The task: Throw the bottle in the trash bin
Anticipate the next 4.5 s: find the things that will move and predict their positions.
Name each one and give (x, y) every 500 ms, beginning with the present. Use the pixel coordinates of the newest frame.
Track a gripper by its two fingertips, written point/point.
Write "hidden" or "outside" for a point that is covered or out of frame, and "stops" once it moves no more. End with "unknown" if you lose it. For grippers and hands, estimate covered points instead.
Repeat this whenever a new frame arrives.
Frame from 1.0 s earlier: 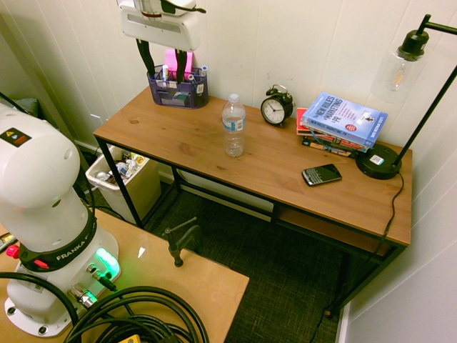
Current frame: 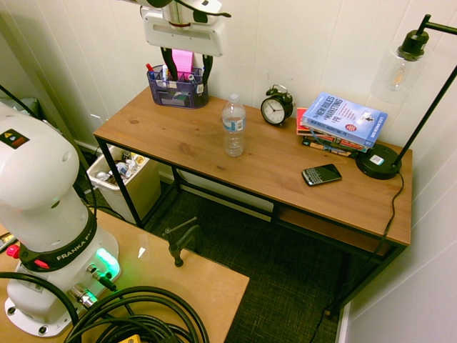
clear plastic water bottle: (233, 126) (233, 126) (233, 126) (233, 126) (232, 127) (231, 121) (215, 93) (165, 76) (116, 58) (89, 49)
robot gripper: (176, 81)/(204, 85) (200, 88)/(228, 91) (218, 104)/(248, 108) (218, 114)/(245, 118) (221, 117)/(242, 119) (223, 111)/(239, 113) (207, 82)/(223, 84) (158, 64)/(174, 66) (110, 45)/(125, 48) (84, 36)/(99, 39)

